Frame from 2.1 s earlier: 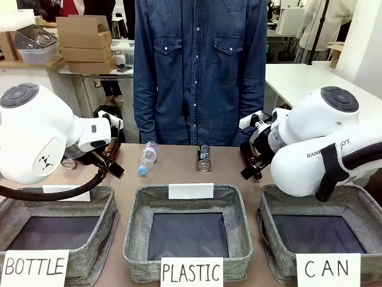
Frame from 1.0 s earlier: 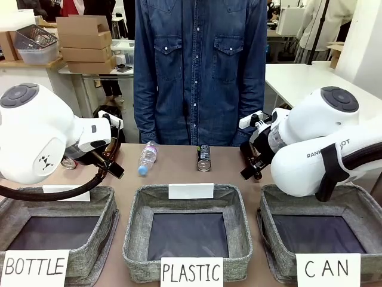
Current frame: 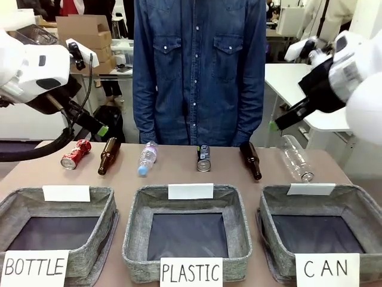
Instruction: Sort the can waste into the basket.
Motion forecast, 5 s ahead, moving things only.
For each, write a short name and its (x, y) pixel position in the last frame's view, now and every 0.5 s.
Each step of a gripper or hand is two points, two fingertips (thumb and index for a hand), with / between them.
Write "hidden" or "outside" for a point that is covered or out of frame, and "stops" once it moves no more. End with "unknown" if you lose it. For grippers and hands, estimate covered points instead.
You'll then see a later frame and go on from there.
large clear plastic bottle: (296, 158) (296, 158) (296, 158) (296, 158) (293, 153) (285, 141) (239, 96) (189, 93) (177, 179) (188, 233) (190, 231)
hand on the right: outside outside (238, 141)/(240, 148) (258, 128)/(261, 137) (278, 132)/(293, 141) (267, 127)/(293, 132) (237, 97)/(239, 105) (202, 95)/(188, 106) (182, 162)/(195, 173) (183, 215)/(199, 227) (196, 165)/(207, 180)
robot's left gripper: (103, 131)/(82, 114) (85, 121)/(83, 118) (18, 91)/(37, 112) (17, 93)/(33, 114) (19, 95)/(34, 115) (57, 112)/(50, 122) (60, 111)/(52, 121) (74, 107)/(62, 117) (64, 119)/(45, 122) (79, 147)/(60, 146) (84, 152)/(72, 151)
robot's right gripper: (294, 110)/(273, 125) (292, 128)/(280, 125) (322, 119)/(327, 88) (320, 125)/(321, 95) (323, 124)/(324, 94) stops

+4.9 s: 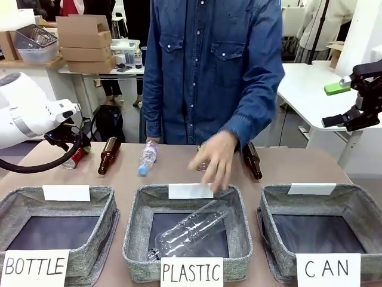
crushed red can: (76, 154) (74, 154) (72, 148) (64, 127) (29, 152) (44, 152) (176, 163) (337, 177) (344, 185) (333, 188) (320, 234)
small plastic bottle with blue cap: (148, 158) (148, 158) (148, 158) (148, 158) (148, 158) (148, 158) (155, 152) (163, 144) hidden (196, 69) (198, 73)
hand on the left: (159, 152)/(153, 161) (162, 154)/(156, 162) (155, 155)/(149, 163) outside outside (146, 135)/(137, 144) (158, 135)/(146, 148) (174, 136)/(158, 153) outside (181, 68)/(205, 80) (184, 71)/(207, 83)
hand on the right: (190, 167)/(203, 184) (218, 155)/(225, 165) (231, 153)/(236, 161) (225, 155)/(229, 163) (225, 155)/(229, 162) outside outside outside outside outside outside
robot's left gripper: (85, 151)/(70, 150) (79, 154)/(74, 153) (81, 149)/(73, 149) (76, 128)/(71, 127) (42, 157)/(46, 150) (49, 157)/(52, 150) (233, 210)/(238, 196) (360, 191)/(353, 179) (361, 196)/(355, 186) (350, 202)/(339, 178) (355, 198)/(344, 174)
robot's right gripper: (322, 123)/(324, 93) (322, 123)/(324, 93) (322, 123)/(324, 93) (322, 123)/(324, 93) (322, 123)/(324, 93) (323, 124)/(324, 93) (359, 126)/(361, 96) outside outside outside outside

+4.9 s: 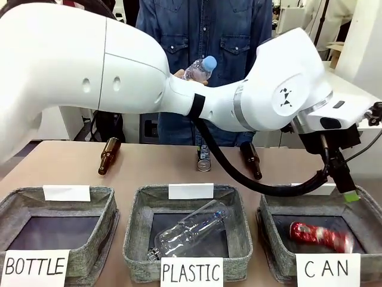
crushed red can: (321, 237) (313, 225) (309, 221) stops
small plastic bottle with blue cap: (197, 72) (200, 75) hidden (187, 127) (162, 191) (151, 228) (150, 233) stops
hand on the left: (183, 71)/(207, 83) (190, 74)/(207, 86) (180, 81)/(196, 99) (188, 101)/(186, 111) (176, 167)/(169, 186) (181, 159)/(177, 173) (165, 146)/(160, 152) outside outside outside outside
hand on the right: outside outside outside outside outside outside outside outside (219, 140)/(220, 145) (240, 139)/(252, 149) (241, 158)/(260, 165)
robot's left gripper: (355, 198)/(344, 176) (355, 200)/(342, 174) (281, 170)/(264, 146) (102, 105)/(96, 117) (44, 82)/(49, 113) (61, 91)/(61, 118) stops
robot's right gripper: outside outside outside (334, 132)/(334, 96) (315, 106)/(317, 64) (317, 113)/(318, 71) (317, 113)/(319, 71) (272, 123)/(257, 93) (229, 141)/(204, 130) (232, 146)/(207, 137) (273, 147)/(248, 133)

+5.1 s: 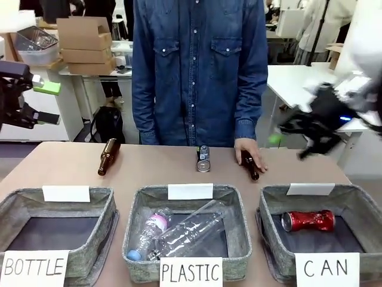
brown glass bottle: (249, 161) (224, 133) (199, 54) (198, 56) (173, 81) (88, 179) (51, 225) (50, 229) stops
hand on the left: outside outside (167, 135)/(162, 146) (184, 51)/(186, 78) (167, 78)/(175, 100) (96, 170)/(77, 188) (68, 211)/(33, 227) (124, 163)/(107, 171) outside outside outside
hand on the right: (240, 163)/(260, 168) (214, 126)/(233, 140) (206, 45)/(192, 55) (207, 45)/(193, 58) (217, 70)/(207, 87) (228, 123)/(228, 131) (230, 145)/(235, 148) (225, 150)/(229, 155) outside outside outside
robot's left gripper: (58, 90)/(58, 117) (58, 90)/(58, 117) (58, 91)/(59, 117) (58, 90)/(58, 117) (58, 91)/(59, 117) (38, 88)/(38, 114) outside outside (9, 104)/(21, 131) outside/(12, 125) (3, 99)/(14, 126)
robot's right gripper: (296, 156)/(270, 140) (350, 170)/(321, 155) (315, 143)/(297, 120) outside (328, 144)/(319, 116) (294, 138)/(283, 115) (303, 146)/(292, 124) (295, 147)/(282, 125) (261, 138)/(243, 122) (219, 143)/(197, 138) (218, 147)/(196, 144)

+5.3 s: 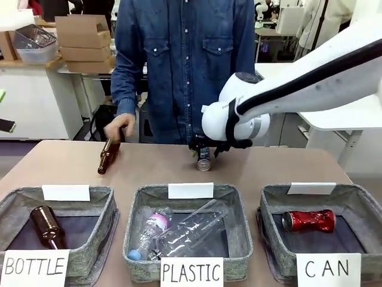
crushed red can: (309, 221) (309, 221) (309, 221) (309, 221) (309, 221) (309, 221) (309, 221) (309, 221) (310, 220) (314, 218) (317, 219)
brown glass bottle: (109, 155) (130, 123) (151, 90) (173, 57) (128, 124) (83, 191) (73, 211) (73, 218) (72, 224) stops
black soda can: (204, 158) (208, 158) (212, 158) (216, 158) (264, 167) (312, 177) (317, 183) (312, 189) (305, 204) (292, 234) (290, 233)
hand on the left: (128, 135)/(116, 141) (139, 109)/(140, 112) (150, 84)/(164, 84) (161, 58)/(187, 55) (128, 115)/(139, 121) (95, 173)/(90, 187) (102, 169)/(95, 182) (118, 149)/(115, 159) (137, 136)/(135, 142) (155, 143)/(149, 146) outside
robot's left gripper: (3, 99)/(14, 127) (3, 99)/(14, 127) (3, 99)/(14, 127) (3, 99)/(14, 127) (3, 99)/(14, 127) (3, 99)/(14, 127) outside outside outside outside (33, 124)/(50, 150)
robot's right gripper: (215, 154)/(194, 153) (202, 158)/(196, 158) (202, 157)/(201, 157) (210, 160)/(209, 160) (259, 143)/(258, 143) (297, 179)/(296, 179) (296, 199)/(296, 199) (296, 202)/(292, 202) (298, 200)/(293, 200) (303, 191)/(294, 190) (302, 156)/(314, 129)

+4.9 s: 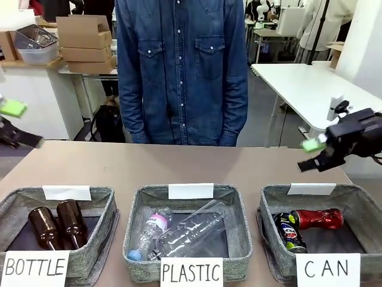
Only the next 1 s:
robot's left gripper: (24, 117)/(42, 144) (49, 131)/(61, 156) (45, 129)/(58, 155)
robot's right gripper: (300, 166)/(306, 145) (302, 146)/(318, 113) (303, 151)/(317, 120)

